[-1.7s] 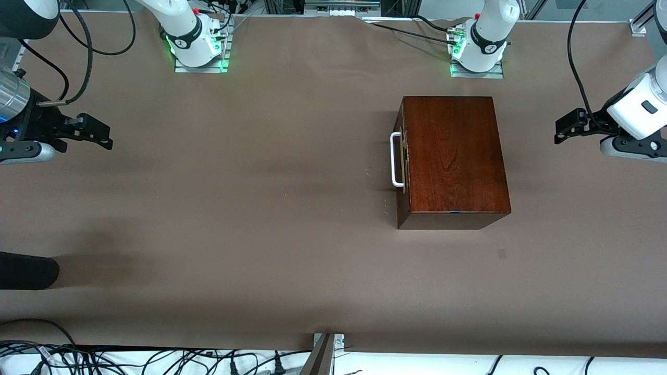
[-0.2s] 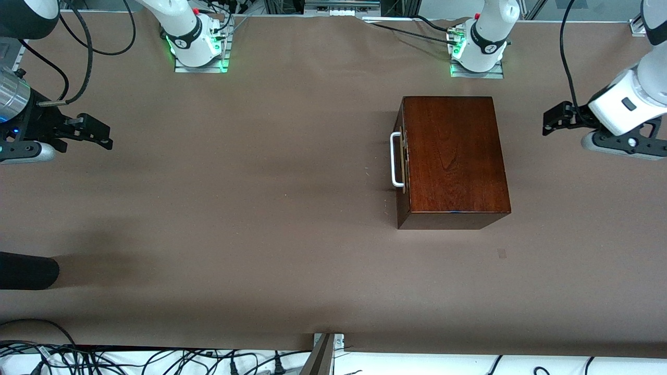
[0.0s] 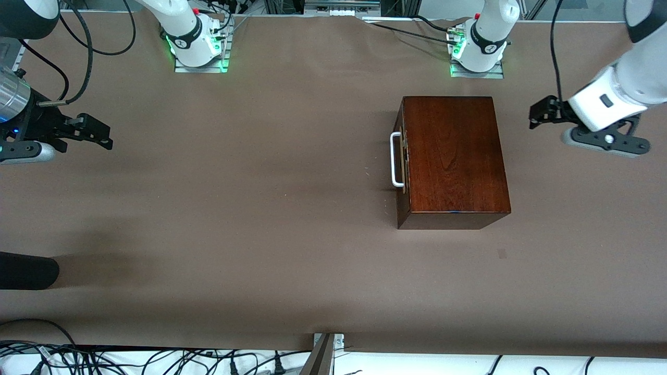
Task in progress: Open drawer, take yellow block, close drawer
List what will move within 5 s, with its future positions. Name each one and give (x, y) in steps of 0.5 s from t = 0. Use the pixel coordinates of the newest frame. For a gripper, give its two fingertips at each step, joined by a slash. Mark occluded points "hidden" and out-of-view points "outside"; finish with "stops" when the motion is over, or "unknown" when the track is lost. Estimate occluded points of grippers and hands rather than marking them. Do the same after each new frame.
wooden drawer with white handle: (444, 160) (444, 160) (444, 160) (444, 160) (444, 160) (444, 160) (444, 160) (442, 160) (434, 160) (425, 160) (416, 160)
robot's left gripper: (534, 124)/(575, 133) (460, 116)/(498, 125) (379, 118)/(414, 123) (354, 133)/(385, 136) (355, 145)/(383, 146) (369, 151)/(397, 148) (374, 162)/(400, 156) (373, 165)/(398, 158) (365, 165)/(390, 159) (348, 164)/(374, 159) (338, 165)/(365, 160)

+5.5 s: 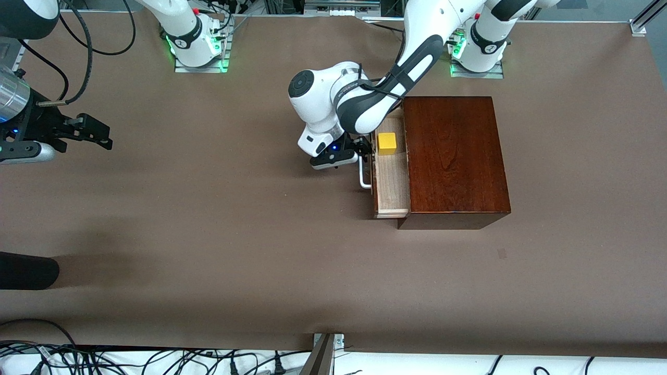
robot's left gripper: (336, 165)/(363, 160) (329, 163)/(357, 158) (328, 157)/(355, 153) (331, 153)/(357, 149) (327, 139)/(357, 135) (376, 138)/(413, 139) (467, 135)/(511, 142) (537, 131)/(578, 139) (551, 134)/(591, 140) (541, 135)/(581, 138) (538, 134)/(578, 137)
robot's right gripper: (67, 148)/(108, 146) (66, 148)/(108, 146) (66, 148)/(108, 146) (66, 148)/(108, 146) (66, 148)/(108, 146) (74, 148)/(116, 145) (110, 146)/(152, 138) (169, 142)/(207, 128) (294, 131)/(318, 108) (364, 136)/(374, 111) (378, 145)/(379, 119)

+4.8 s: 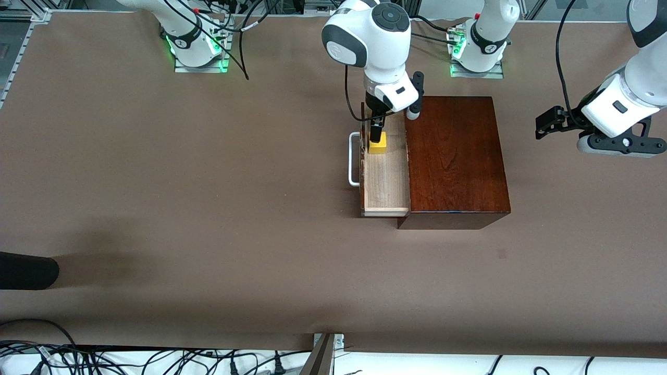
yellow block: (377, 142) (377, 142) (377, 143) (377, 144) (362, 149) (333, 157) (304, 165) (241, 187) (176, 211) (183, 204) (189, 199)
robot's left gripper: (538, 134)/(578, 138) (538, 134)/(578, 137) (538, 133)/(578, 136) (539, 133)/(579, 136) (539, 133)/(579, 136) (539, 132)/(579, 136) (536, 130)/(576, 133) (470, 101)/(507, 115) (374, 107)/(402, 132) (325, 125)/(334, 156) (326, 138)/(323, 167)
robot's right gripper: (376, 141)/(380, 115) (376, 150)/(376, 125) (374, 154)/(374, 129) (375, 154)/(375, 133) (376, 153)/(376, 138) (377, 144)/(379, 128) (300, 167)/(311, 148) (190, 204)/(209, 188) (160, 212)/(178, 204) (174, 204)/(190, 201) (184, 194)/(200, 193)

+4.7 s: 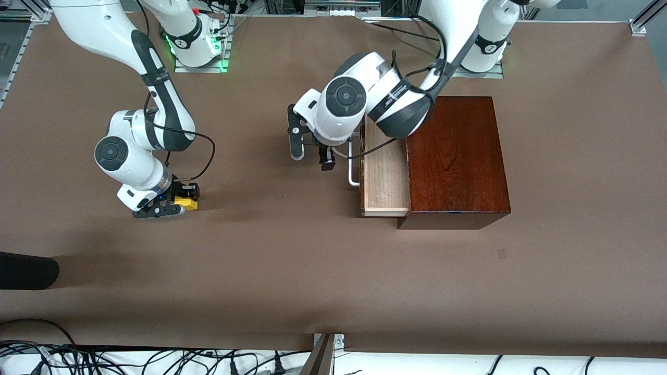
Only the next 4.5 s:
wooden drawer with white handle: (403, 159) (410, 160) (417, 160) (430, 160) (441, 160) stops
yellow block: (187, 201) (191, 197) (196, 194) stops
robot's left gripper: (320, 131)/(323, 162) (334, 141)/(329, 168) (353, 145)/(348, 172) (372, 148)/(367, 175) (385, 150)/(382, 177) (388, 147)/(385, 175) (378, 141)/(376, 170) (373, 115)/(391, 144) (485, 141)/(522, 162) (549, 138)/(592, 143)
robot's right gripper: (178, 199)/(194, 198) (190, 192)/(205, 191) (188, 193)/(207, 191) (154, 200)/(183, 199) (123, 171)/(156, 169) (78, 143)/(118, 140) (59, 138)/(102, 135) (63, 135)/(106, 132) stops

